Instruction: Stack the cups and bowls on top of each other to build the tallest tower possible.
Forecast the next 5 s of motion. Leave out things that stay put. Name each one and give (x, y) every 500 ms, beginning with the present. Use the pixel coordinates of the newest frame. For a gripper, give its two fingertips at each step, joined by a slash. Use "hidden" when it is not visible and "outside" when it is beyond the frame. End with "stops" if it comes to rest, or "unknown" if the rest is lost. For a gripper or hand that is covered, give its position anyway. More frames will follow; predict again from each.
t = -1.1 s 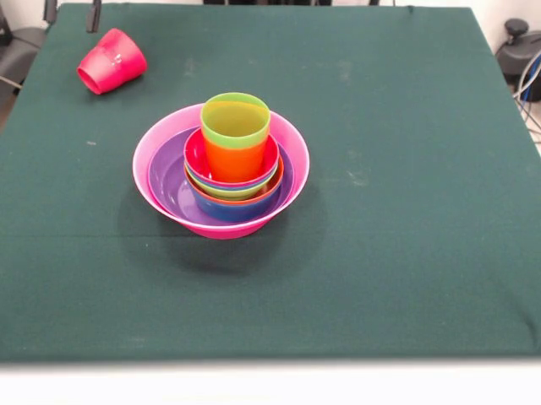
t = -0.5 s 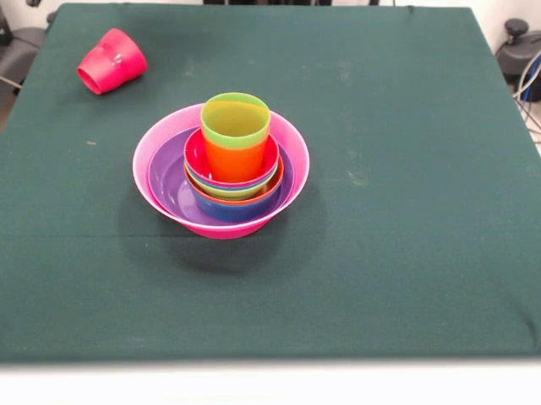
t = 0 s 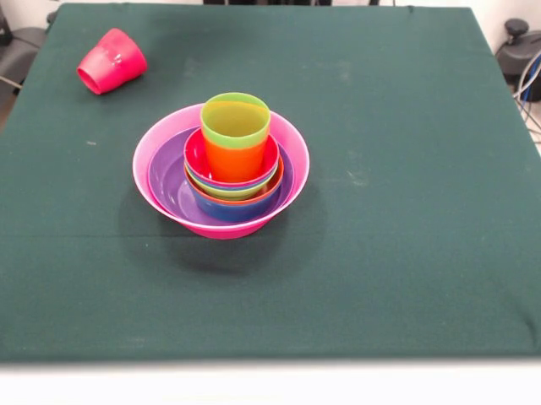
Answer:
gripper: outside (92, 9)/outside (115, 16)/outside (140, 18)/(118, 1) (152, 18)/(130, 1) (146, 20)/(125, 4) (130, 22)/(108, 4) (111, 21)/(88, 3) (93, 33)/(69, 14) (90, 36)/(65, 17) (106, 23)/(81, 4)

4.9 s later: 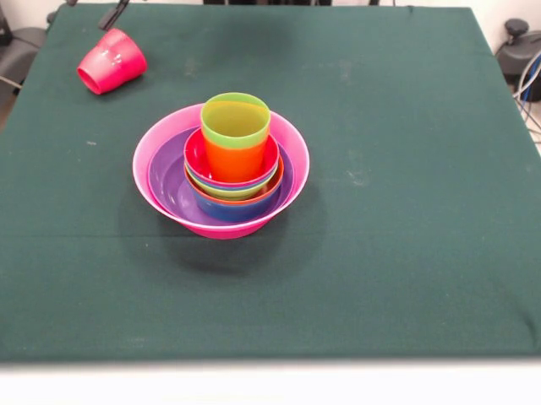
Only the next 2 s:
gripper: (100, 26)/(76, 6) (125, 21)/(101, 2) (131, 26)/(107, 8) (133, 32)/(111, 15) (120, 42)/(97, 25)

